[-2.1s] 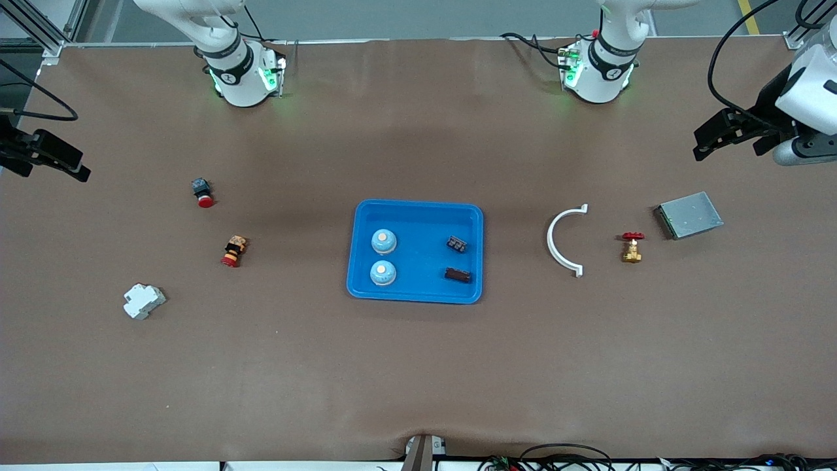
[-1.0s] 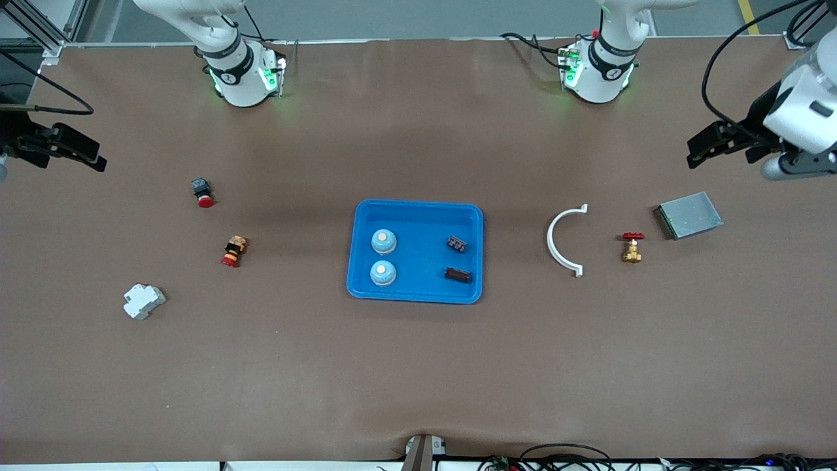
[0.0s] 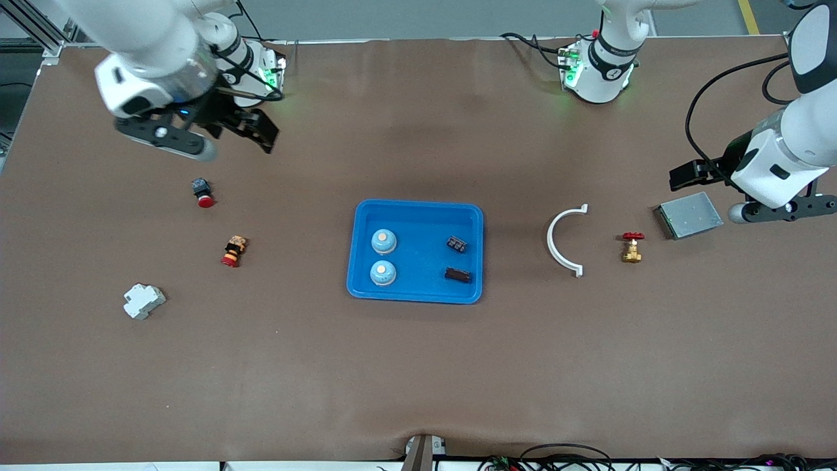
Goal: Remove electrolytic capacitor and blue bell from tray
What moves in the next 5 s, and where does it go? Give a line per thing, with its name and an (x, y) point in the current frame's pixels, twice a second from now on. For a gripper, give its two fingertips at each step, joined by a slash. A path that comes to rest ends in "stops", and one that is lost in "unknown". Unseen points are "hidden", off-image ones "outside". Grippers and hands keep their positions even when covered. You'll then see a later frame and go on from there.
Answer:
small black capacitor: (456, 243) (456, 243) (456, 243) (456, 243) (456, 243) (456, 243) (456, 243) (456, 243) (468, 244) (522, 246) (574, 257)
robot's left gripper: (674, 186)/(723, 181) (632, 188)/(674, 173) (576, 204)/(609, 176) (537, 222)/(557, 186) (501, 238)/(514, 204) (467, 256)/(474, 229) (457, 254)/(465, 232) (454, 250)/(460, 233) (458, 253)/(462, 242) (517, 247)/(522, 235) (569, 260)/(574, 248)
robot's right gripper: (222, 135)/(269, 148) (307, 177)/(352, 185) (338, 213)/(378, 220) (344, 223)/(382, 230) (355, 234)/(392, 240) (354, 241)/(391, 244) (361, 234)/(397, 235) (360, 235)/(395, 236) (362, 239)/(396, 239) stops

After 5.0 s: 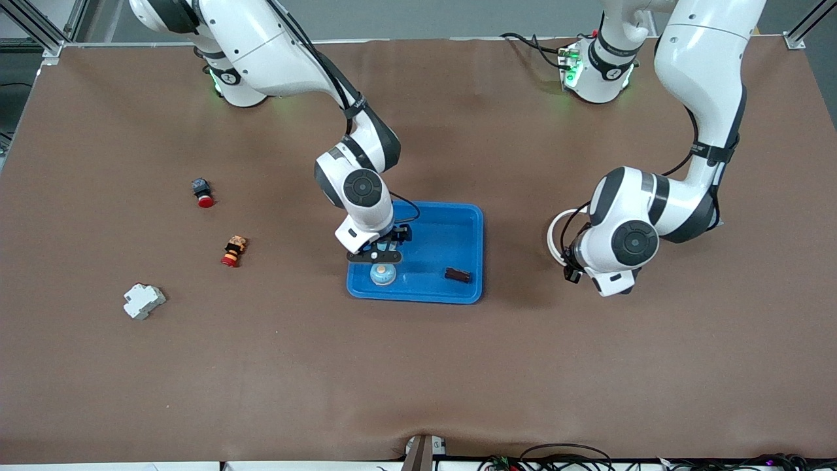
blue bell: (383, 241) (383, 241) (382, 241) (322, 246) (253, 251) (159, 260) (145, 269) (163, 266) (181, 263) (188, 263) (190, 264)
small black capacitor: (573, 258) (582, 251) (586, 246) (586, 246) (586, 246) hidden hidden hidden (586, 246) stops
dark brown cylindrical capacitor: (458, 275) (458, 275) (458, 275) (458, 275) (458, 275) (458, 275) (458, 275) (458, 275) (458, 275) (501, 275) (567, 276)
robot's left gripper: (568, 261)/(572, 249) (578, 252)/(583, 240) (584, 249)/(589, 237) (583, 270)/(597, 239) (555, 286)/(570, 253) (503, 291)/(512, 261) (476, 291)/(482, 266) (452, 281)/(457, 259) (453, 278)/(456, 266) (478, 290)/(481, 279) (548, 283)/(553, 272)
robot's right gripper: (367, 241)/(400, 241) (372, 243)/(395, 243) (373, 243)/(396, 243) (345, 238)/(370, 237) (235, 253)/(263, 244) (138, 266)/(165, 251) (132, 280)/(156, 265) (158, 276)/(179, 262) (172, 267)/(192, 253) (178, 269)/(198, 256) (181, 273)/(200, 259)

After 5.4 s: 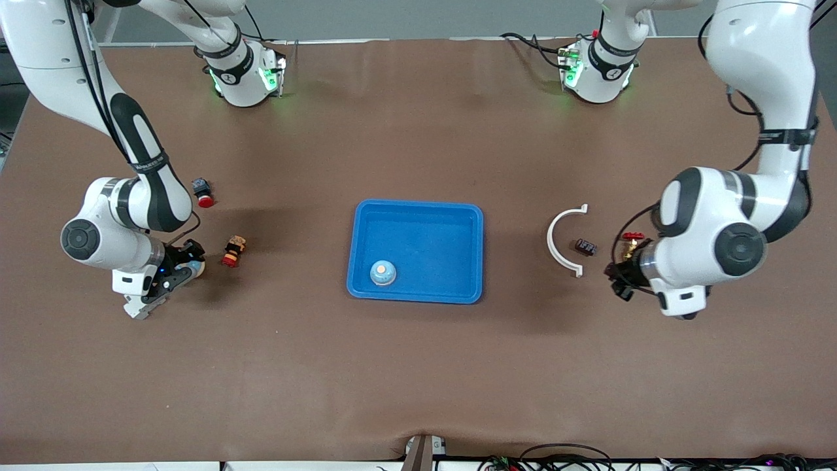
dark brown cylindrical capacitor: (617, 276) (662, 269) (676, 272) (662, 279) stops
robot's left gripper: (614, 280)/(620, 268) (661, 271)/(668, 262) (672, 273)/(680, 265) (667, 279)/(683, 264) (675, 285)/(701, 262) (703, 278)/(738, 259) (723, 240)/(764, 222) (734, 214)/(778, 195) (718, 175)/(773, 169) (712, 154)/(767, 149) (700, 150)/(755, 147)
robot's right gripper: (178, 274)/(200, 259) (166, 267)/(196, 249) (189, 237)/(226, 232) (251, 221)/(290, 227) (323, 226)/(362, 231) (351, 247)/(388, 251) (361, 260)/(396, 264) (361, 266)/(396, 269) (362, 267)/(397, 270) (366, 270)/(399, 273) (371, 271)/(395, 273)

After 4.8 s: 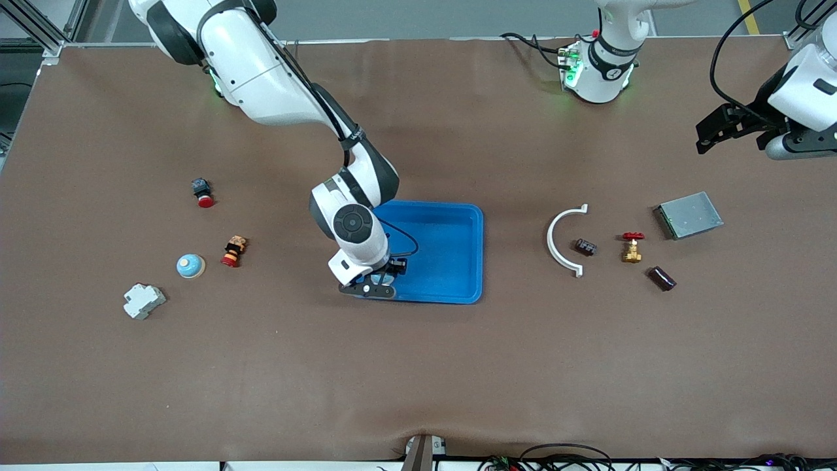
blue bell: (383, 272) (383, 272) (325, 260) (268, 248) (244, 252) (257, 268) (261, 271) stops
robot's right gripper: (371, 271)/(395, 273) (374, 270)/(398, 272) (351, 238)/(378, 239) (260, 225)/(287, 221) (222, 250)/(248, 244) (245, 270)/(269, 265) (251, 274)/(274, 269) (250, 275)/(278, 269) (240, 263)/(274, 256) (195, 216)/(236, 207) (144, 192)/(190, 185)

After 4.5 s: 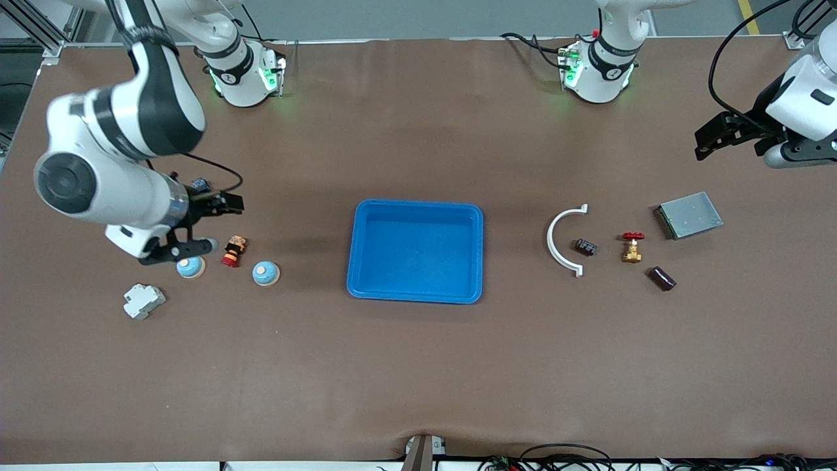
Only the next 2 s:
robot's right gripper: (198, 219)/(240, 210) (148, 192)/(194, 185) (85, 192)/(132, 192) (41, 173)/(94, 176) (36, 169)/(91, 172)

